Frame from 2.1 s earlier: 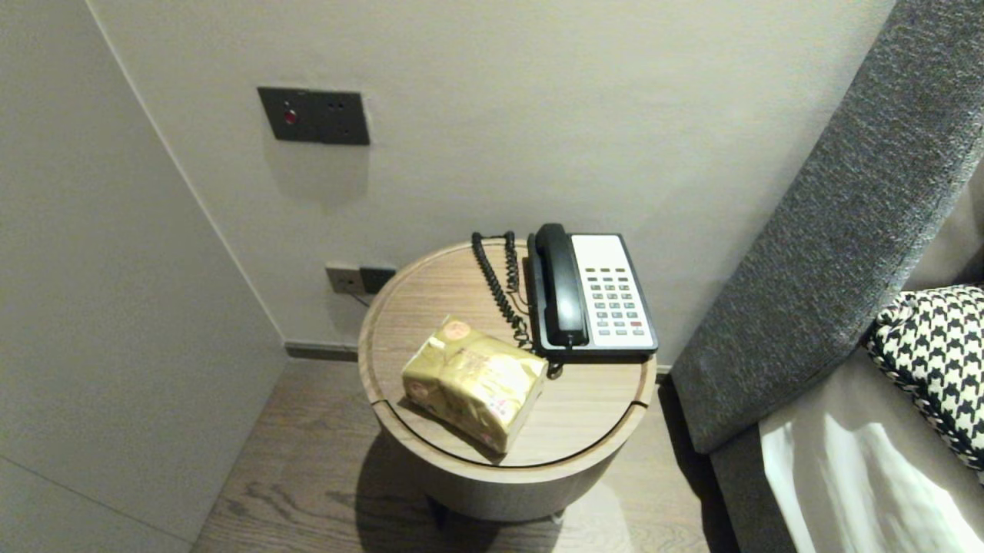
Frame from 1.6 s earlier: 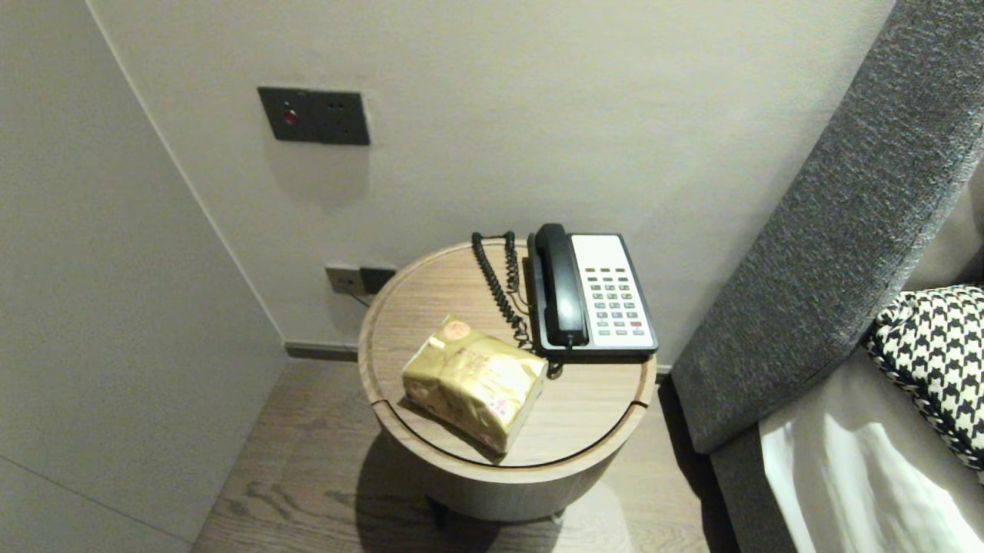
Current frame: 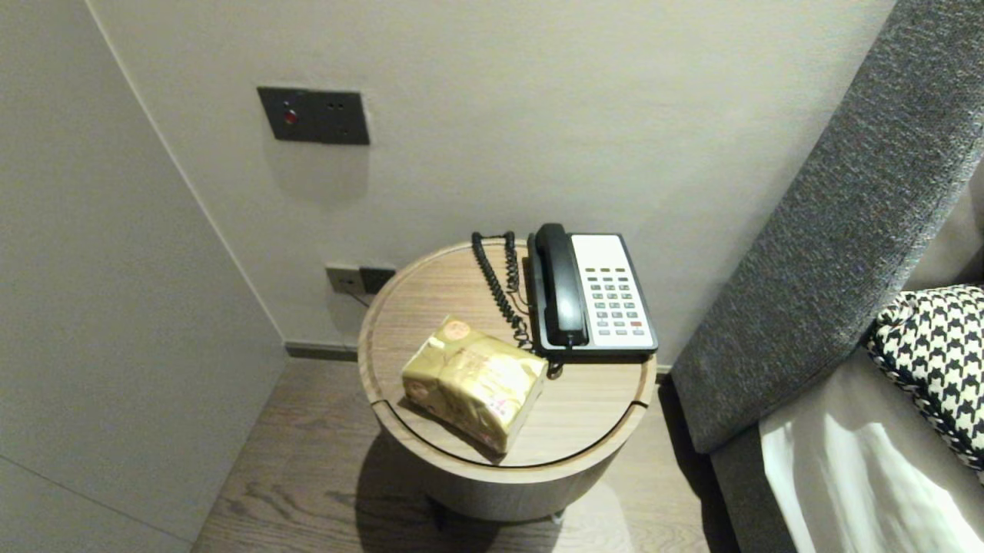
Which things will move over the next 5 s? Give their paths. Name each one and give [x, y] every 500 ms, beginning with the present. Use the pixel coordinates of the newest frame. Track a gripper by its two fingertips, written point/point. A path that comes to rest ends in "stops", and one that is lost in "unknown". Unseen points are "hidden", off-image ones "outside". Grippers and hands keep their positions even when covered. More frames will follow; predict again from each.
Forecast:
curved wooden drawer: [506, 418] [506, 418] [506, 418] [506, 418] [506, 418] [506, 418] [506, 421] [506, 433] [509, 470] [513, 520] [514, 535]
robot's left gripper: outside [88, 540]/[90, 539] [185, 490]/[187, 489] [286, 445]/[288, 445] [371, 416]/[373, 415] [406, 429]/[407, 428] [411, 428]/[412, 427] [415, 445]/[417, 445] [405, 472]/[407, 472] [388, 522]/[389, 522] [383, 549]/[384, 549]

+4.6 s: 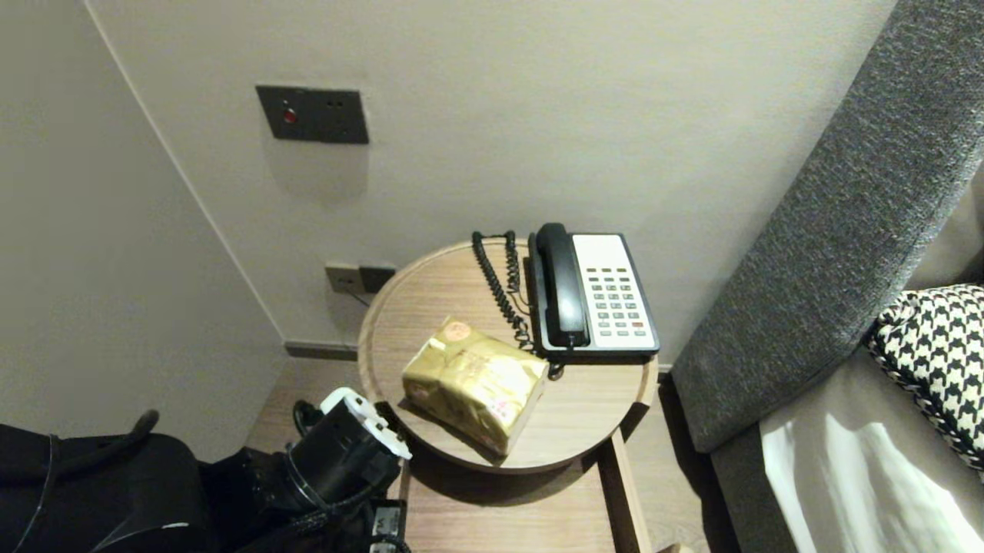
robot's left gripper: [383, 527]/[385, 527] outside outside outside [384, 481]/[386, 481] [328, 365]/[329, 366] [334, 317]/[335, 318] [405, 329]/[405, 330] [426, 333]/[426, 334] [457, 307]/[456, 345] [466, 330]/[438, 407]

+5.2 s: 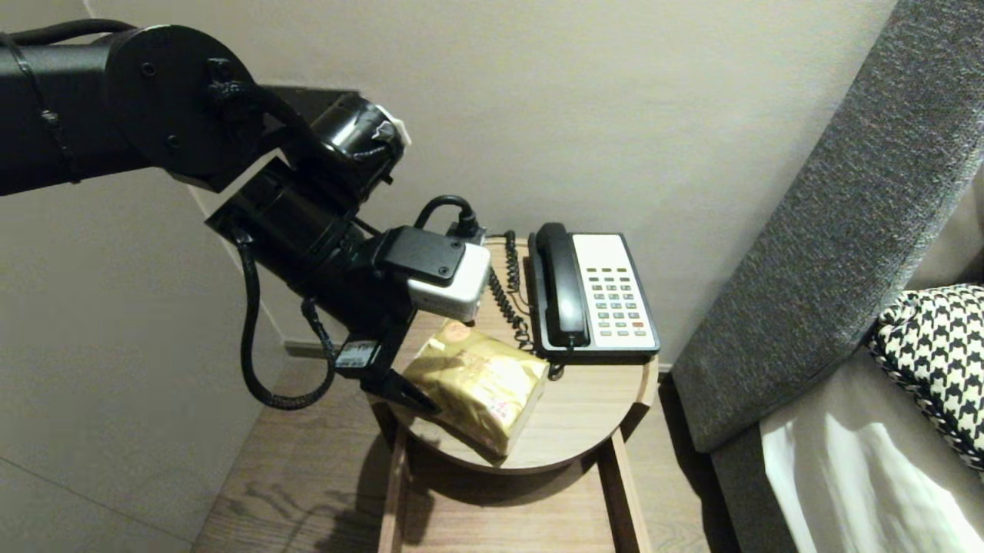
robot's left gripper: [471, 326]/[439, 410] [482, 329]/[445, 416] [495, 323]/[463, 408] [497, 329]/[464, 414] [497, 340]/[463, 424] [501, 353]/[466, 436] [507, 358]/[471, 440] [516, 356]/[479, 441] [517, 350]/[481, 435] [516, 356]/[480, 439] [510, 373]/[486, 426]

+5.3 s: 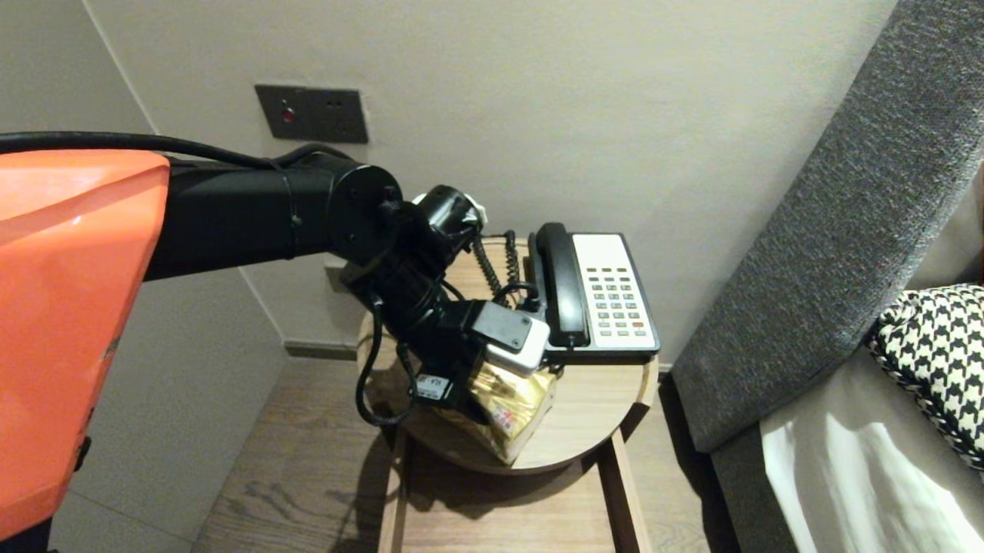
gold tissue pack: [487, 393] [482, 375] [466, 367] [465, 431] [475, 506] [497, 540] [508, 548] [510, 550] [513, 551] hidden hidden
robot's left gripper: [507, 377]/[489, 420] [507, 350]/[500, 392] [483, 337]/[491, 380] [482, 379]/[506, 424] [476, 476]/[504, 538] [512, 505]/outside [526, 528]/outside outside outside outside outside

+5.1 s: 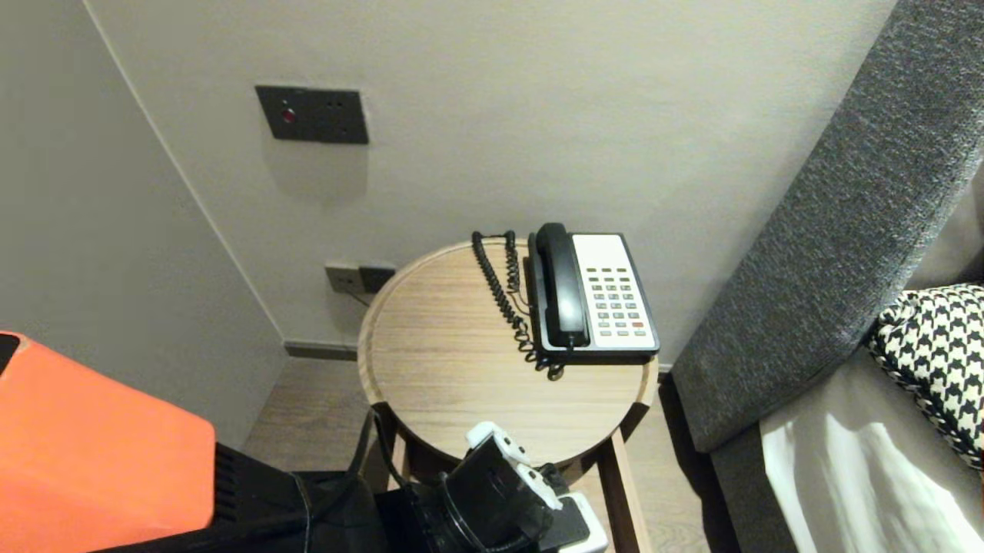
robot's left gripper: outside outside outside outside [526, 548]/outside [529, 536]/outside [528, 519]/outside [523, 499]/outside [438, 443]/[516, 543] [265, 463]/[305, 492] outside

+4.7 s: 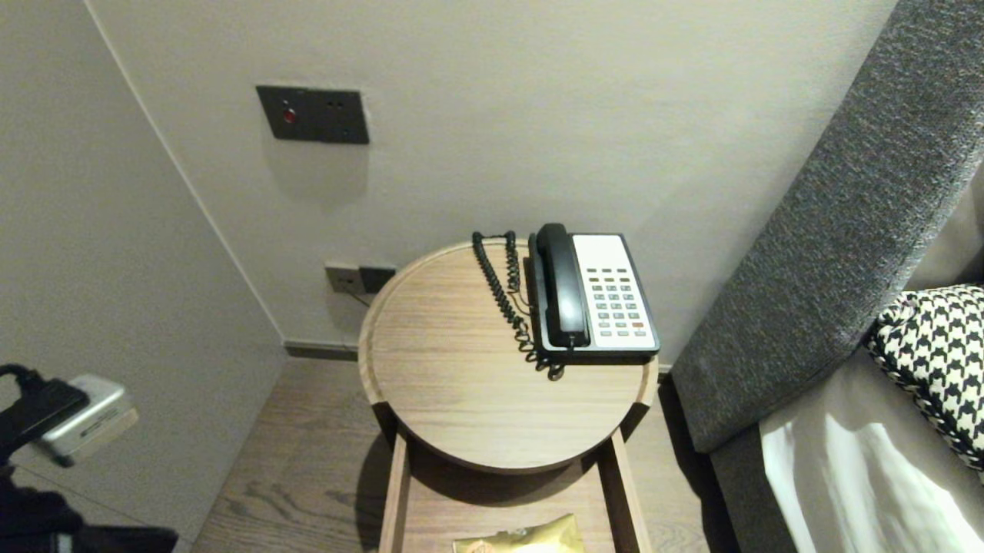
gold tissue pack: [521, 551] [521, 551] [521, 551] [521, 551] [521, 551] [521, 533] [517, 488] hidden hidden hidden hidden
curved wooden drawer: [515, 545] [515, 545] [515, 545] [515, 545] [515, 545] [514, 524] [510, 474] [506, 427] [506, 418] stops
robot's left gripper: [170, 544]/[173, 545] outside outside outside outside outside [409, 540]/[411, 540] [418, 473]/[420, 473] [418, 454]/[420, 454] [409, 490]/[410, 490] [361, 551]/outside

